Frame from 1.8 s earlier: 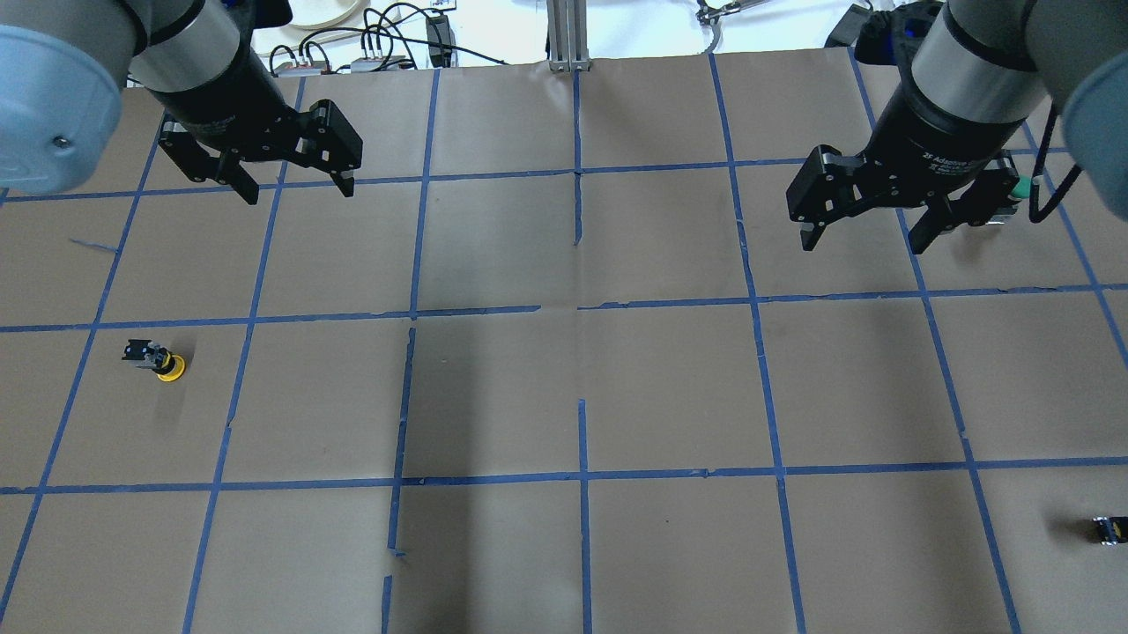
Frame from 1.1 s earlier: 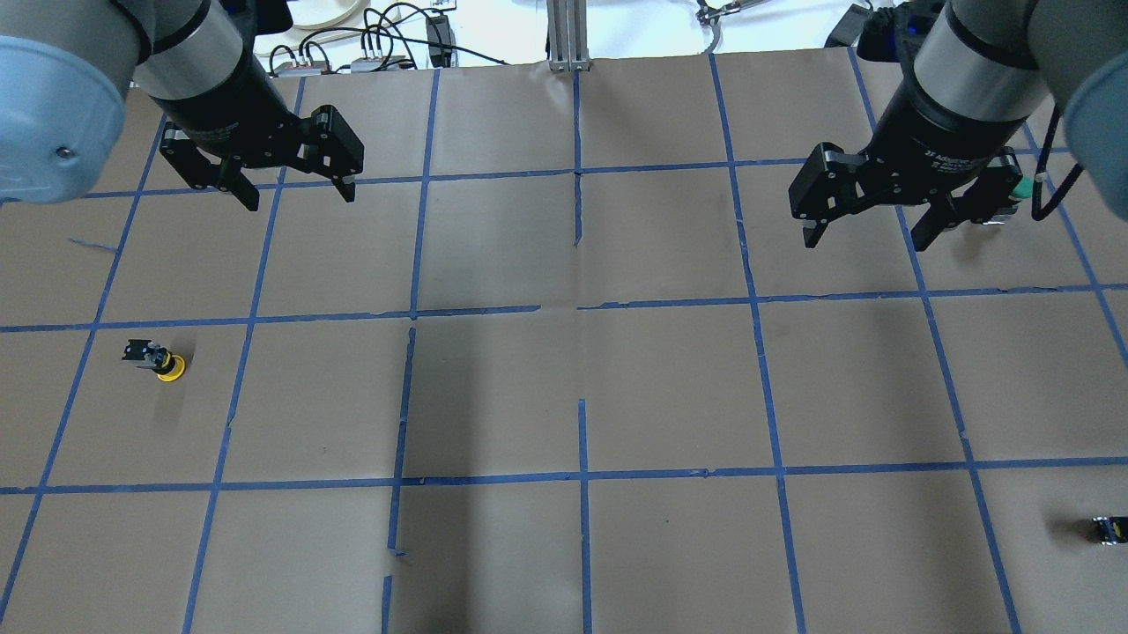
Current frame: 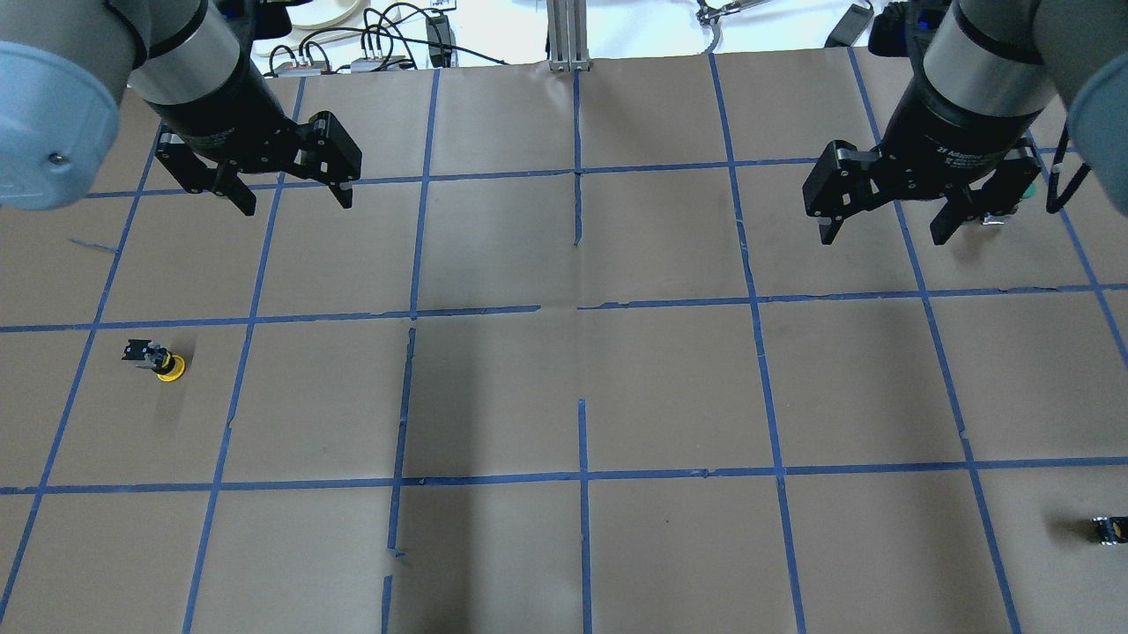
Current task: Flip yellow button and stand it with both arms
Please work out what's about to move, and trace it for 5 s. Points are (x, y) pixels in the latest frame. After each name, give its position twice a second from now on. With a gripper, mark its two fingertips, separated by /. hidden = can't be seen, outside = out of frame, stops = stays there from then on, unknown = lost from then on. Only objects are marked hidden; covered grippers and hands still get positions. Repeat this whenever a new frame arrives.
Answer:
yellow push button: (155, 359) (155, 359) (155, 359) (155, 359) (155, 359) (155, 359) (155, 359) (156, 359) (157, 358) (158, 358) (177, 340)
robot's left gripper: (257, 207)/(345, 200) (255, 204)/(344, 196) (253, 202)/(342, 195) (189, 224)/(278, 211) (55, 259)/(138, 243) (30, 298)/(101, 291) (66, 347)/(129, 347) (103, 355)/(161, 356) (111, 355)/(168, 354) (126, 354)/(161, 352) (136, 334)/(163, 335)

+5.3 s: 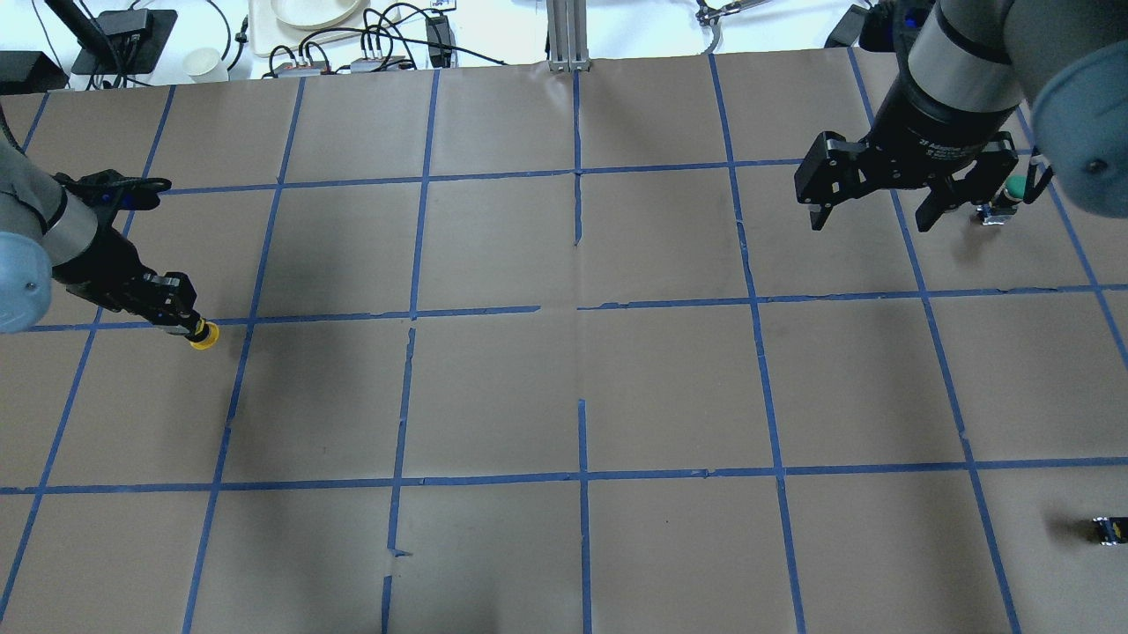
yellow push button: (190, 326) (312, 300) (444, 291) (552, 289) (577, 275) (597, 252) (611, 221) (625, 191) (615, 175) stops
robot's left gripper: (165, 319)/(193, 320) (284, 287)/(312, 287) (442, 274)/(470, 275) (536, 290)/(565, 289) (565, 283)/(594, 280) (567, 238)/(596, 227) (591, 224)/(611, 203) (606, 207)/(611, 178) (594, 192)/(592, 160) stops
robot's right gripper: (818, 220)/(915, 223) (781, 191)/(869, 217) (732, 183)/(801, 239) (761, 177)/(816, 248) (767, 174)/(821, 245) (779, 159)/(832, 232) (783, 123)/(823, 205) (755, 109)/(782, 194) (696, 121)/(724, 206) (671, 114)/(698, 205) (645, 106)/(671, 199)

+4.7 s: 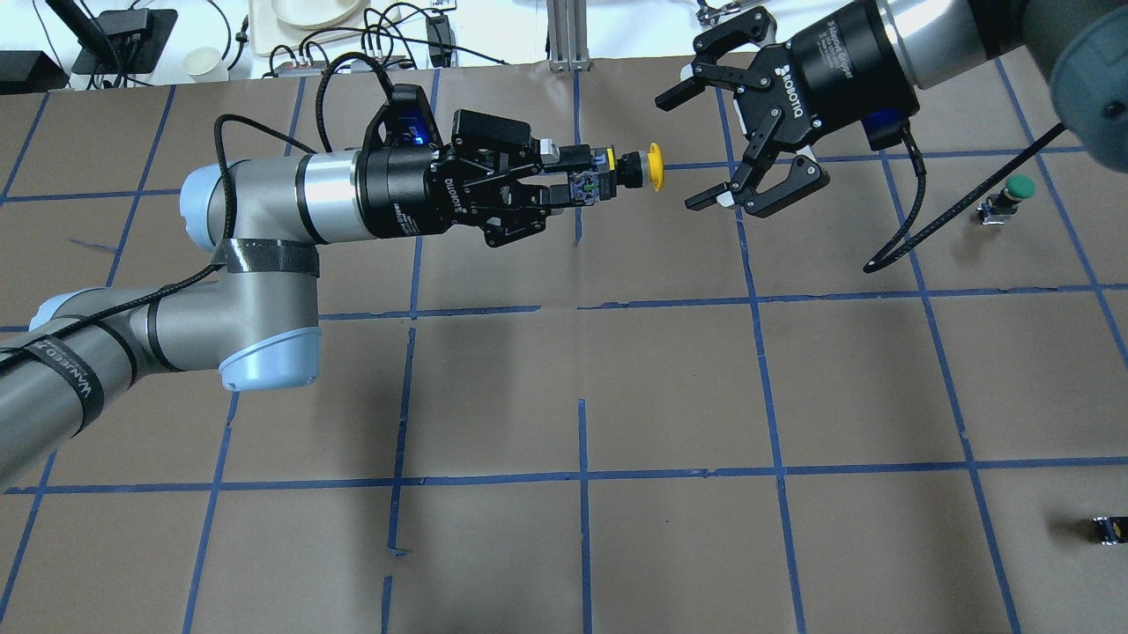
yellow push button: (617, 173) (616, 172) (614, 170) (613, 167) (615, 166) (616, 164) (685, 183) (782, 211) (880, 240) hidden hidden
robot's left gripper: (597, 190)/(595, 159) (596, 188)/(594, 156) (596, 189)/(594, 156) (595, 187)/(592, 155) (596, 188)/(594, 155) (593, 195)/(590, 148) (572, 195)/(564, 116) (518, 130)/(513, 47) (469, 105)/(473, 23) (413, 138)/(446, 60) (291, 218)/(361, 164)
robot's right gripper: (660, 109)/(686, 202) (636, 108)/(661, 200) (630, 123)/(650, 198) (630, 144)/(645, 198) (631, 150)/(642, 191) (633, 149)/(644, 190) (658, 152)/(670, 192) (765, 171)/(782, 207) (878, 210)/(909, 235) (977, 237)/(1008, 260) (1018, 261)/(1047, 283)

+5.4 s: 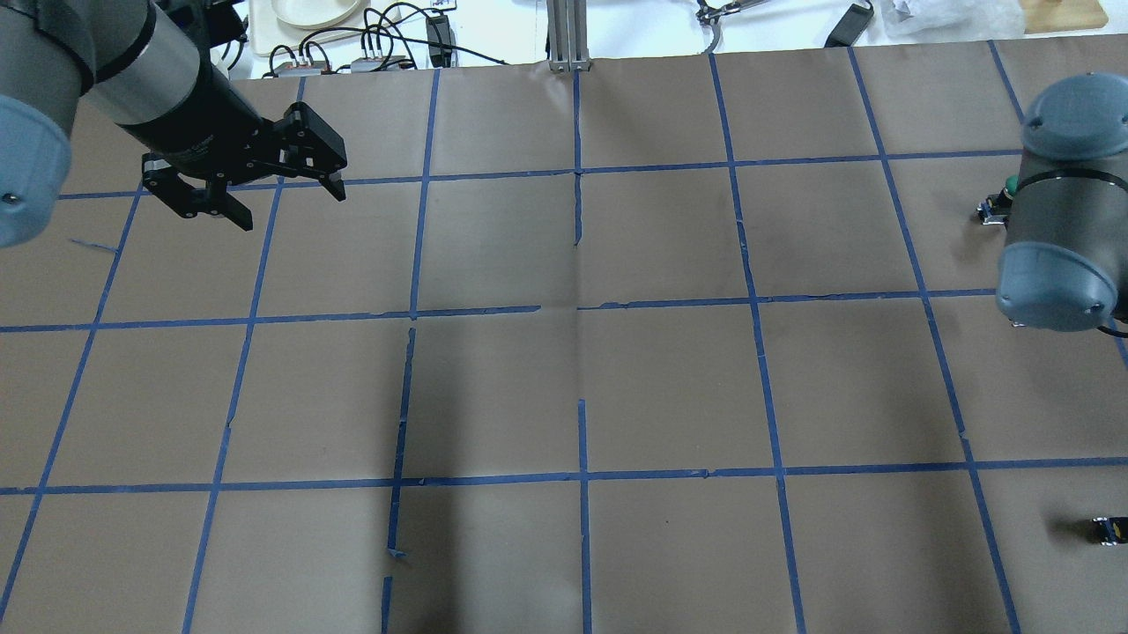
robot's left gripper: (253, 221)/(337, 192) (251, 190)/(339, 181) (245, 187)/(333, 181) (238, 191)/(328, 187) (229, 185)/(320, 182) (217, 184)/(310, 183) stops
robot's right gripper: (1048, 275)/(1075, 297) (1059, 286)/(1083, 308) (1063, 300)/(1086, 323) (1065, 307)/(1090, 331) (1059, 293)/(1108, 339) (1069, 270)/outside (1068, 248)/outside (1033, 227)/(1119, 264) (988, 214)/(1081, 246) (923, 215)/(1021, 233) (882, 230)/(985, 238)

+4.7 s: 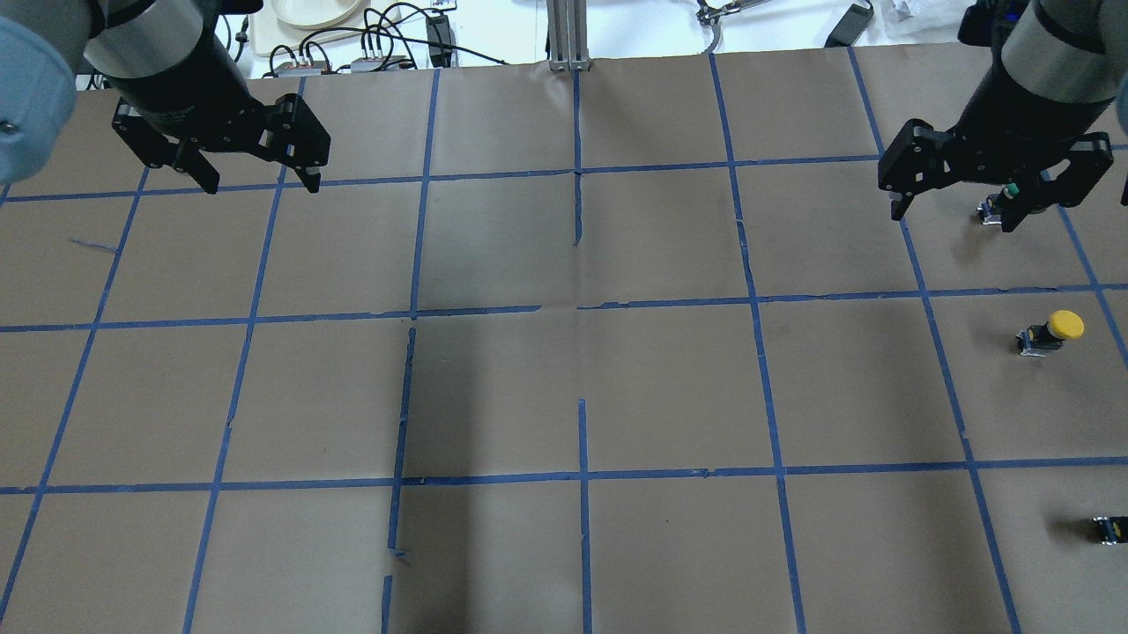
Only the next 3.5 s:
robot's left gripper: (219, 186)/(312, 185) (219, 186)/(312, 184) (218, 185)/(311, 184) (217, 185)/(310, 181) (230, 199)/(322, 190) (219, 180)/(312, 172) (213, 168)/(307, 161) (213, 168)/(308, 160)
robot's right gripper: (900, 213)/(1001, 225) (870, 258)/(975, 262) (878, 297)/(989, 300) (869, 317)/(978, 320) (850, 286)/(953, 291) (799, 242)/(897, 242) (793, 245)/(890, 243) (811, 243)/(909, 244)

